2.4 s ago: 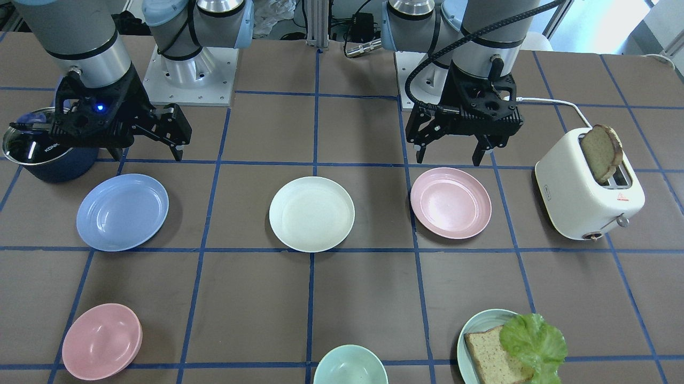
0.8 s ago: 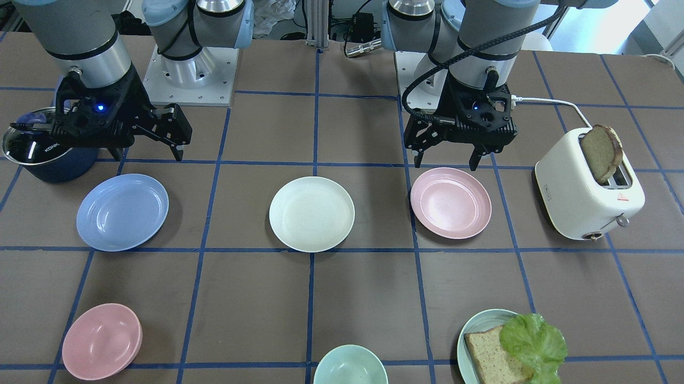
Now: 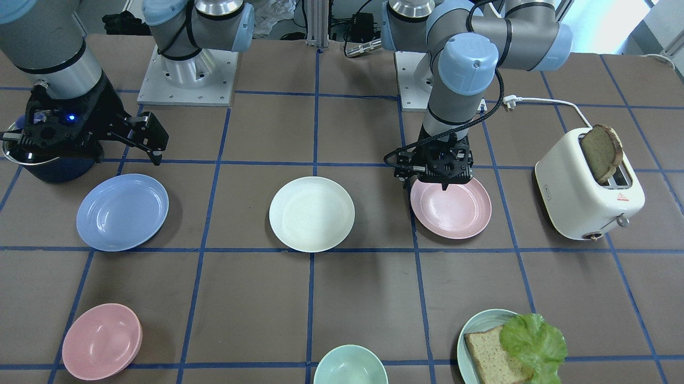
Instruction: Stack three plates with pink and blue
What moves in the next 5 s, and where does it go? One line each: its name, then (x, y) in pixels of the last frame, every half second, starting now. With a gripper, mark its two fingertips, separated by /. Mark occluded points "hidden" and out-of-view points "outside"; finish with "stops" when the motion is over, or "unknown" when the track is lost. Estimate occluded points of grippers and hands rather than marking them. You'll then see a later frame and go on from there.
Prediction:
blue plate: (122, 212) (122, 212) (122, 212) (122, 212) (122, 212) (122, 212) (122, 212) (122, 212) (116, 210) (111, 208) (103, 206)
robot's left gripper: (442, 187)/(406, 186) (434, 183)/(405, 184) (431, 185)/(404, 185) (429, 189)/(405, 190) (428, 194)/(405, 195) (426, 198)/(404, 199) (423, 200)/(404, 201) (421, 204)/(405, 205) (417, 206)/(408, 207) (414, 207)/(412, 207) (419, 206)/(417, 206)
robot's right gripper: (156, 163)/(104, 161) (126, 166)/(75, 168) (92, 179)/(46, 182) (82, 191)/(42, 197) (92, 204)/(55, 209) (98, 209)/(68, 214) (95, 216)/(74, 219) (88, 216)/(81, 217) (83, 213)/(81, 213) (70, 210)/(69, 210) (63, 208)/(62, 208)

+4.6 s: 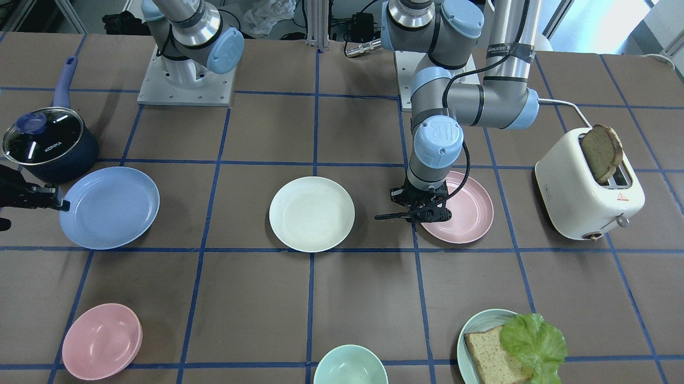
pink plate: (453, 207) (447, 209) (442, 211) (411, 211) (371, 210) (332, 209) (318, 209) stops
blue plate: (109, 207) (101, 206) (93, 204) (89, 204) stops
robot's left gripper: (416, 207)/(414, 207) (418, 206)/(417, 206) (400, 205)/(398, 205) (363, 203)/(361, 203) (320, 198)/(318, 198) (287, 202)/(285, 202) (275, 208)/(274, 208) stops
robot's right gripper: (68, 209)/(67, 209) (60, 207)/(59, 207) (48, 204)/(46, 204) (42, 205)/(40, 205) stops

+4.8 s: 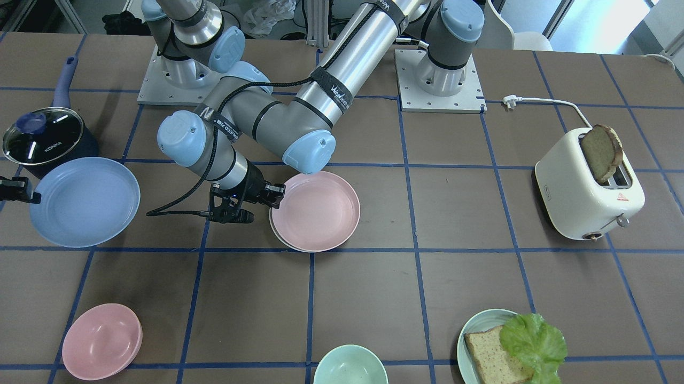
blue plate: (84, 202) (86, 202) (88, 202) (90, 203) (127, 198) (169, 193) (210, 188) (277, 200) (303, 207) (308, 210) (312, 212)
robot's left gripper: (279, 206)/(277, 206) (279, 208)/(277, 208) (282, 204)/(263, 204) (292, 197)/(255, 198) (328, 196)/(282, 199) (401, 198)/(349, 197) (467, 188)/(410, 185) (499, 164)/(442, 159) (500, 143)/(445, 138) (514, 144)/(461, 139) (515, 141)/(462, 135)
robot's right gripper: (40, 202)/(38, 202) (41, 203)/(39, 204) (40, 203)/(38, 203) (45, 202)/(44, 203) (67, 200)/(65, 200) (117, 199)/(115, 199) (182, 187)/(180, 187) (244, 191)/(242, 191) (268, 198)/(266, 198) (274, 197)/(273, 197) (277, 198)/(265, 197)

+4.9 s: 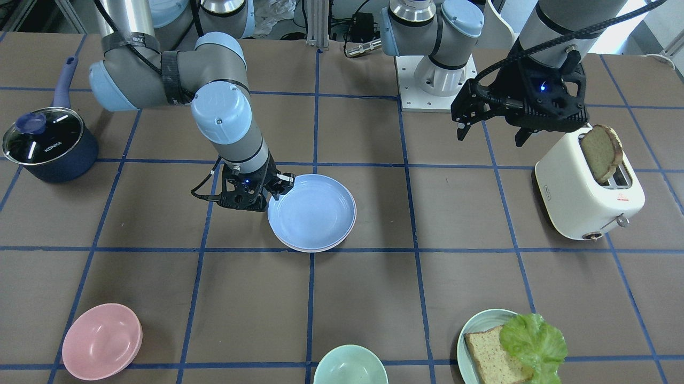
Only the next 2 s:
robot's right gripper: (277, 197)/(268, 196) (245, 208)/(218, 206) (184, 177)/(133, 178) (167, 148)/(110, 152) (172, 145)/(116, 143)

